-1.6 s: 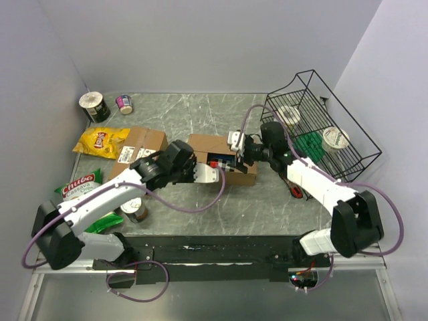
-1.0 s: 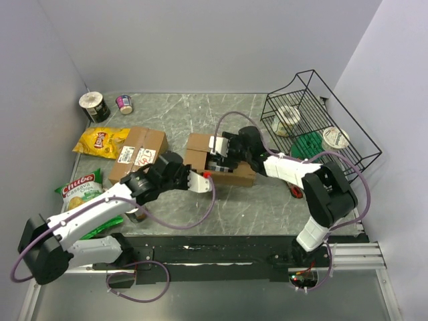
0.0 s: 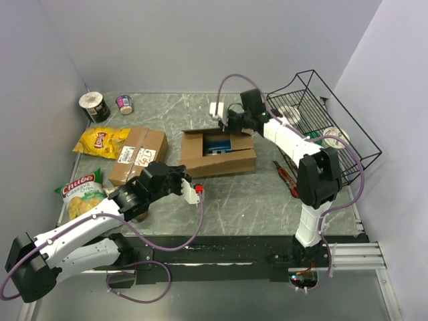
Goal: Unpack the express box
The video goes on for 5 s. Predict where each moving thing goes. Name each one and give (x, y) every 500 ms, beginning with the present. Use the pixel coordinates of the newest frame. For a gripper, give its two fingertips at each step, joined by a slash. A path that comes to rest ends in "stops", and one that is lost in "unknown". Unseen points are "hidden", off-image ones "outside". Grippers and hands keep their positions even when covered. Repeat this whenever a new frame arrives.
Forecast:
open cardboard box: (218, 153) (221, 166) (224, 179) (217, 178) (212, 173) (211, 168) (215, 171) (212, 160) (206, 171) (203, 174) (201, 174)
robot's left gripper: (184, 167)/(184, 167) (182, 177)/(182, 177) (171, 134)/(186, 158) (169, 138)/(188, 151) (173, 160)/(191, 166) (177, 167)/(193, 169) (187, 163)/(187, 163) (184, 156)/(184, 156) (176, 164)/(176, 164) (172, 171)/(172, 171) (171, 170)/(171, 170)
robot's right gripper: (220, 129)/(220, 129) (228, 141)/(228, 141) (223, 166)/(223, 166) (222, 161)/(222, 161) (215, 153)/(215, 153) (216, 151)/(216, 150) (210, 152)/(213, 137) (208, 169)/(209, 157) (216, 186)/(215, 176) (206, 190)/(204, 175) (203, 192)/(202, 178)

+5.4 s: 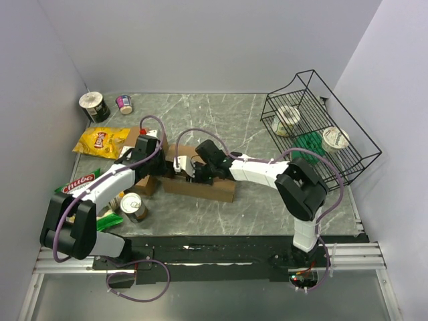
open cardboard box: (199, 174) (200, 169) stops
red utility knife: hidden hidden (288, 181) (288, 181) (288, 181) (288, 181) (290, 181) (293, 181) (294, 181) (287, 180) (260, 181)
robot's left gripper: (169, 169)/(169, 169) (171, 166)/(171, 166) (167, 164)/(167, 164) (162, 149)/(182, 151) (165, 127)/(184, 135) (169, 126)/(187, 134) (172, 123)/(190, 132) stops
robot's right gripper: (197, 190)/(197, 185) (195, 170)/(195, 170) (205, 153)/(206, 147) (243, 145)/(251, 138) (276, 181)/(282, 175) (284, 181)/(288, 177) (286, 181)/(288, 178) (250, 181)/(252, 179) (281, 181)/(291, 172) (283, 186)/(292, 180) (257, 181)/(265, 174)

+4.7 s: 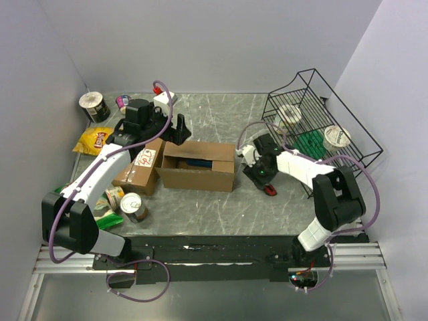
red utility knife: (261, 182) (260, 180) (258, 176) (252, 166) (241, 151) (239, 148) (238, 141) (239, 136) (236, 135) (229, 140) (225, 151)
robot's left gripper: (173, 124)/(191, 133) (173, 125)/(191, 134) (177, 127)/(193, 137) (199, 128)/(208, 148) (229, 122)/(231, 149) (236, 148)/(236, 150) (234, 141)/(234, 143) (233, 146)/(233, 145) (232, 143)/(231, 140) (198, 113)/(207, 133) (216, 134)/(216, 158)
robot's right gripper: (259, 188)/(265, 180) (254, 181)/(262, 171) (262, 189)/(264, 186) (258, 163)/(260, 160) (243, 153)/(244, 149) (242, 152)/(243, 148) (249, 157)/(258, 138) (235, 147)/(240, 133) (236, 136)/(236, 136) (233, 145)/(234, 141) (230, 154)/(230, 150)

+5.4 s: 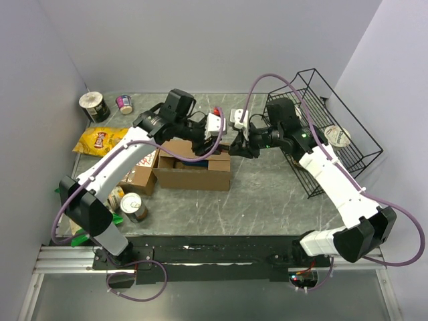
red utility knife: (225, 148) (230, 136) (238, 112) (242, 115) (244, 117) (246, 123) (251, 137) (256, 147) (258, 149) (259, 152) (259, 148)
robot's left gripper: (221, 140)/(221, 153) (223, 138)/(223, 140) (230, 122)/(230, 124) (234, 127)/(233, 128) (236, 127)/(235, 128) (236, 128)/(235, 130) (212, 124)/(217, 145) (204, 145)/(208, 167) (204, 147)/(206, 153) (207, 147)/(207, 147) (208, 147)/(208, 147)
robot's right gripper: (229, 152)/(230, 148) (242, 138)/(249, 126) (247, 122)/(250, 114) (242, 121)/(243, 114) (239, 123)/(239, 118) (239, 120)/(239, 117) (251, 123)/(254, 120) (256, 145)/(260, 144) (258, 146)/(261, 147) (259, 150)/(261, 152) (261, 144)/(262, 147)

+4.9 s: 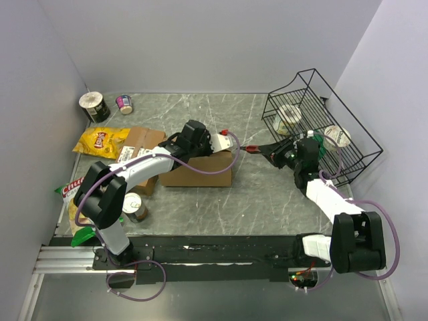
open cardboard box: (195, 165) (197, 165) (197, 165) (198, 165) (198, 165) (199, 165) (200, 163) (202, 162) (204, 159) (206, 156) (208, 153)
red utility knife: (259, 149) (259, 145) (258, 144) (258, 144) (258, 144) (258, 144) (258, 142) (258, 140) (256, 138) (254, 136) (253, 134)
robot's left gripper: (207, 147)/(207, 147) (208, 147)/(208, 147) (209, 147)/(209, 147) (209, 147)/(209, 147) (209, 147)/(209, 147) (209, 147)/(209, 147) (210, 146)/(210, 146) (210, 144)/(210, 144) (211, 143)/(211, 143) (213, 141)/(213, 141) (216, 133)/(216, 133)
robot's right gripper: (260, 147)/(262, 150) (260, 142)/(261, 146) (258, 141)/(260, 145) (259, 140)/(260, 144) (259, 141)/(261, 145) (258, 142)/(260, 145) (256, 141)/(258, 144) (256, 137)/(257, 140) (257, 136)/(259, 140) (259, 136)/(261, 139) (254, 132)/(256, 135)

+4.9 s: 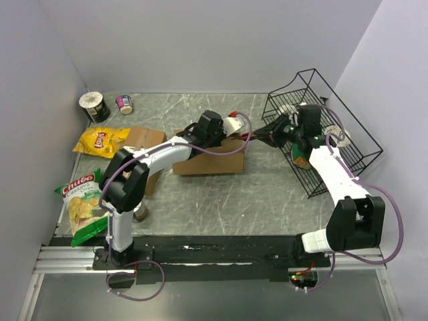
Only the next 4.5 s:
open cardboard box: (208, 153) (208, 155) (207, 157) (204, 161) (206, 164) (200, 170) (201, 170) (201, 171) (204, 173) (208, 177)
red utility knife: (253, 135) (254, 128) (239, 144) (246, 169) (267, 154) hidden (246, 195) (245, 198) stops
robot's left gripper: (216, 134)/(216, 134) (216, 131)/(216, 131) (214, 132)/(214, 132) (207, 130)/(207, 130) (202, 137)/(202, 137) (199, 142)/(199, 142) (200, 142)/(200, 142) (201, 143)/(201, 143) (205, 142)/(205, 142) (207, 146)/(207, 146)
robot's right gripper: (255, 133)/(257, 136) (265, 122)/(267, 124) (239, 144)/(242, 141) (246, 169)/(248, 166) (267, 154)/(271, 150) (262, 181)/(266, 172) (247, 147)/(254, 123) (219, 161)/(218, 149) (214, 194)/(207, 180) (209, 197)/(198, 184)

